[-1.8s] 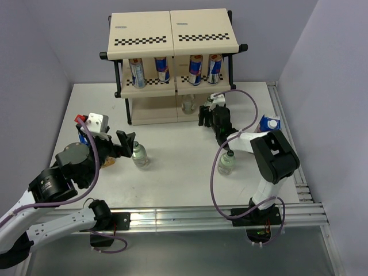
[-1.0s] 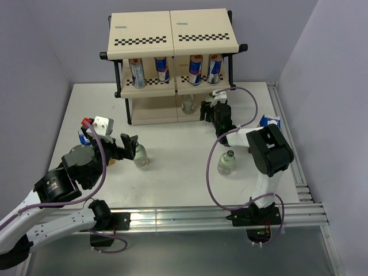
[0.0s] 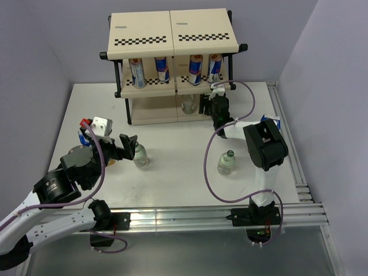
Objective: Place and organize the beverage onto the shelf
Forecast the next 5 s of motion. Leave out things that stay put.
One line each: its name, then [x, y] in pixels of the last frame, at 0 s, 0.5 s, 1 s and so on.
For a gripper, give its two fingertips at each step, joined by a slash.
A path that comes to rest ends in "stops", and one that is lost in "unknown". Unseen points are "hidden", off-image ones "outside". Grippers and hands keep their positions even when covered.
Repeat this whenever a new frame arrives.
clear green-capped glass bottle: [209, 102] [209, 102] [208, 101] [208, 101] [208, 101] [209, 104] [205, 113] [193, 132] [191, 141] stops
robot's left gripper: [112, 129]/[136, 135] [109, 128]/[134, 134] [105, 128]/[130, 134] [111, 128]/[134, 134] [123, 130]/[145, 136] [123, 129]/[145, 135] [143, 123]/[165, 127] [166, 116]/[180, 117] [188, 121]/[190, 122] [196, 126]/[197, 126] [197, 126]/[197, 126]
robot's right gripper: [201, 102]/[214, 101] [200, 102]/[213, 101] [199, 102]/[212, 100] [199, 102]/[212, 100] [200, 102]/[213, 101] [201, 105]/[214, 104] [199, 121]/[211, 119] [184, 138]/[192, 128] [184, 149]/[191, 137] stops

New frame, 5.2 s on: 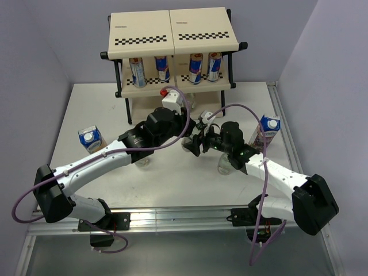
clear green-capped glass bottle: [191, 139] [207, 116] [205, 104] [206, 102] [208, 101] stops
robot's left gripper: [188, 122]/[195, 123] [142, 111]/[162, 107] [124, 123]/[145, 120] [118, 124]/[140, 122] [118, 124]/[139, 122] [116, 123]/[138, 121] [114, 123]/[135, 121] [112, 122]/[133, 120] stops
robot's right gripper: [184, 144]/[193, 133] [196, 117]/[209, 113] [197, 104]/[210, 101] [197, 102]/[210, 100] [201, 104]/[214, 103] [201, 102]/[214, 101] [200, 99]/[213, 99] stops

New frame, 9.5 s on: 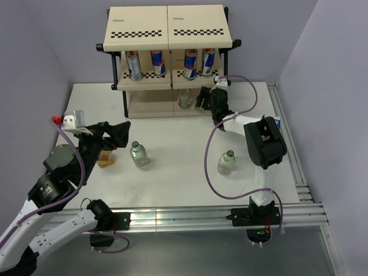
robot's right gripper: [199, 97]/[211, 99] [205, 100]/[218, 101] [202, 101]/[214, 100] [201, 99]/[214, 97] [200, 98]/[213, 95] [199, 98]/[212, 95] [198, 98]/[210, 94] [197, 98]/[209, 94] [195, 95]/[207, 91] stops

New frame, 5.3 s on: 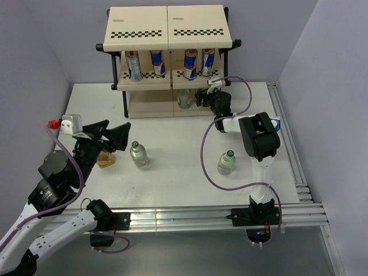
robot's left gripper: [109, 120]/[129, 122] [110, 121]/[131, 122] [108, 122]/[130, 122] [108, 122]/[130, 121] [106, 123]/[128, 121] [108, 125]/[130, 124] [113, 126]/[136, 124] [102, 120]/[124, 116] [108, 122]/[130, 120] [107, 127]/[128, 126] [115, 130]/[135, 131]
robot's right gripper: [196, 93]/[208, 90] [197, 96]/[209, 92] [200, 95]/[213, 92] [197, 98]/[211, 96] [197, 103]/[211, 102] [195, 116]/[209, 115] [198, 124]/[212, 122] [199, 123]/[213, 122] [211, 109]/[232, 109] [219, 137]/[238, 137] [224, 149]/[241, 151]

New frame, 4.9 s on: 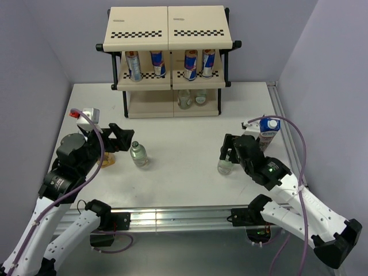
clear green-capped glass bottle: [227, 163] [227, 163] [229, 163] [228, 149] [228, 149] [227, 149] [226, 147] [222, 145] [215, 143] [209, 142] [204, 139]
robot's left gripper: [112, 129]/[133, 130] [121, 130]/[140, 131] [148, 126]/[167, 129] [188, 133]/[200, 149] [218, 143]/[226, 164] [228, 143]/[236, 163] [227, 144]/[234, 158] [223, 142]/[231, 155] [212, 141]/[221, 153] [209, 140]/[218, 153] [204, 137]/[212, 149]
robot's right gripper: [222, 149]/[240, 150] [226, 150]/[237, 151] [228, 151]/[234, 151] [228, 133]/[236, 132] [228, 135]/[235, 132] [225, 136]/[232, 133] [220, 136]/[227, 133] [221, 131]/[236, 127] [230, 125]/[235, 124] [209, 127]/[211, 126] [204, 127]/[207, 126]

